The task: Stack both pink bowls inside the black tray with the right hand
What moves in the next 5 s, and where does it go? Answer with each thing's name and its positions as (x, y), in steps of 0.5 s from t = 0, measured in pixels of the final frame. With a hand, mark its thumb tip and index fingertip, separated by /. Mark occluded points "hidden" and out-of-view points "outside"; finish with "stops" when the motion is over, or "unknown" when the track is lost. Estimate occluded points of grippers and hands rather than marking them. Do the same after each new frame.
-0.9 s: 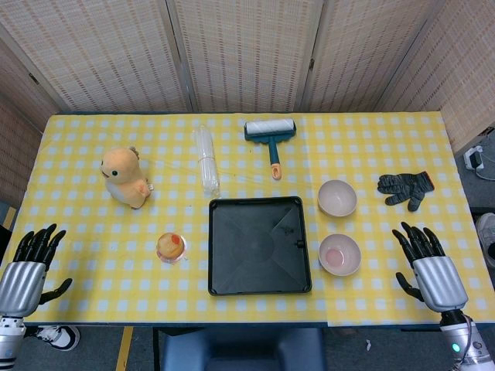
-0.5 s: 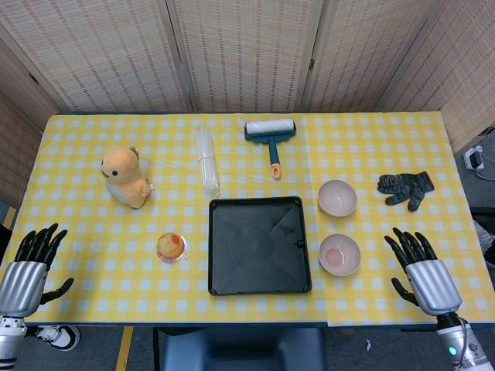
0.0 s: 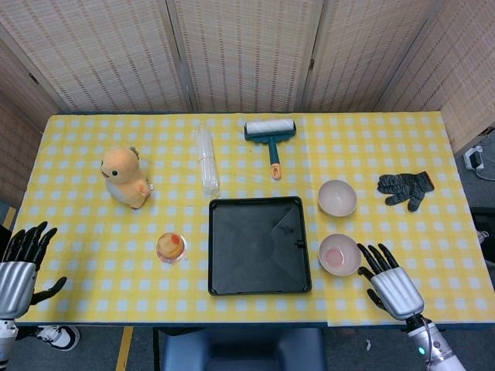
pink bowl with darker pink bottom: (340, 255) (340, 255) (335, 249) (314, 243) (268, 240) (248, 244) (257, 238) stops
pale pink bowl: (337, 199) (337, 199) (337, 199) (337, 199) (337, 199) (337, 199) (337, 199) (337, 199) (337, 199) (330, 197) (287, 207)
left robot hand: (65, 278)/(56, 229) (63, 280)/(53, 230) (67, 283)/(58, 232) (69, 285)/(62, 233) (60, 283)/(49, 231) (61, 284)/(49, 231) (67, 285)/(57, 233) (71, 285)/(63, 235) (68, 277)/(68, 235) stops
right robot hand: (369, 291)/(360, 272) (357, 279)/(350, 266) (347, 273)/(345, 263) (325, 266)/(324, 259) (283, 259)/(279, 255) (278, 255)/(259, 223) (322, 240)/(309, 205) (350, 231)/(341, 204) (350, 224)/(345, 210) (337, 217)/(335, 209) (299, 228)/(297, 222)

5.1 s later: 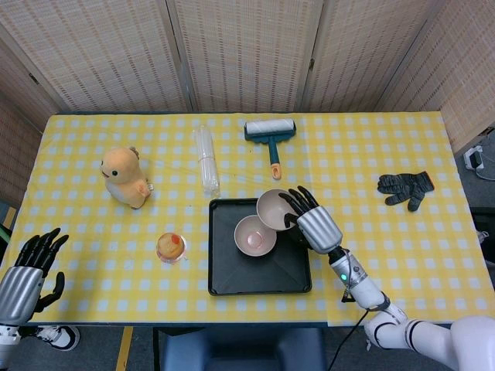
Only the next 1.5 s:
pale pink bowl: (277, 209) (250, 225) (251, 230) (255, 236)
right robot hand: (291, 231)/(288, 226) (265, 244)/(262, 238) (268, 245)/(261, 239) (279, 245)/(270, 235)

